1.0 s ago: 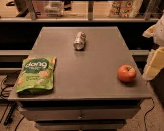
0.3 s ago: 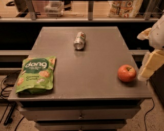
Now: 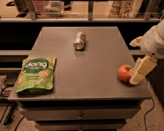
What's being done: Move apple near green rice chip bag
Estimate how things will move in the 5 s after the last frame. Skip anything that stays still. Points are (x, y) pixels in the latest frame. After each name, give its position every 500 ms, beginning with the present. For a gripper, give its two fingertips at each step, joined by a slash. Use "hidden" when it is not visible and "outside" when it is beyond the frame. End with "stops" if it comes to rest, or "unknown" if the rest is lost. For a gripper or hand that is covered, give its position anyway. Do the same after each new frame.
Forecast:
red apple: (127, 73) (127, 73) (126, 72) (125, 67) (123, 63) (117, 56) (112, 57) (95, 61) (81, 64) (69, 65) (62, 68)
robot gripper: (133, 82)/(131, 44) (126, 84)/(125, 53) (122, 79)/(122, 62) (120, 75)/(119, 58) (118, 71)/(117, 54) (112, 64)/(111, 47) (107, 64)/(106, 48) (90, 68)/(90, 52) (76, 71)/(77, 55) (64, 72)/(65, 56) (57, 75)/(58, 60)

